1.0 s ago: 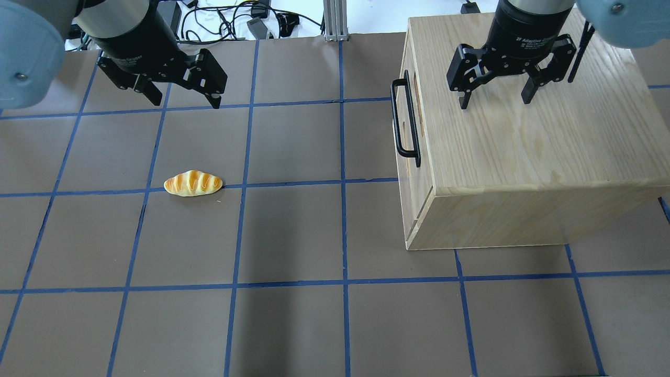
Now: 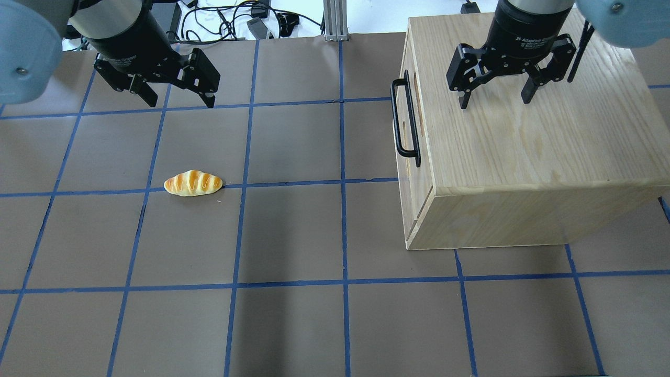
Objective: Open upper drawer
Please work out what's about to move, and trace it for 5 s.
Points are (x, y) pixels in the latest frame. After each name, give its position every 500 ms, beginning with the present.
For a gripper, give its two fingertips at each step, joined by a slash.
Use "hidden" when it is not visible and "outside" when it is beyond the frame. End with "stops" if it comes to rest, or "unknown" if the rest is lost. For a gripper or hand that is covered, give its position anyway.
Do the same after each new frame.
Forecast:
robot's left gripper: (158, 102)/(211, 103) (178, 101)/(228, 98) (243, 100)/(289, 91) (325, 108)/(368, 92) (351, 120)/(394, 105) (353, 123)/(396, 108) (356, 126)/(398, 111) (356, 128)/(398, 113) (355, 130)/(397, 116) (353, 130)/(395, 117) (344, 131)/(387, 121)

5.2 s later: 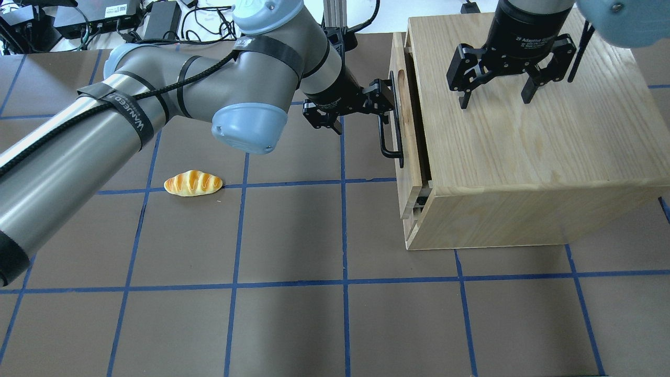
wooden upper drawer with black handle: (465, 125) (447, 125) (430, 126) (413, 127) (396, 127) (385, 128) (376, 128) stops
robot's left gripper: (342, 131)/(385, 121) (330, 136)/(372, 128) (312, 132)/(354, 123) (291, 131)/(332, 123) (272, 132)/(313, 124) (263, 132)/(304, 125) (252, 131)/(293, 123) (245, 132)/(286, 125) (237, 133)/(278, 127) (167, 115)/(217, 111) (122, 109)/(179, 108)

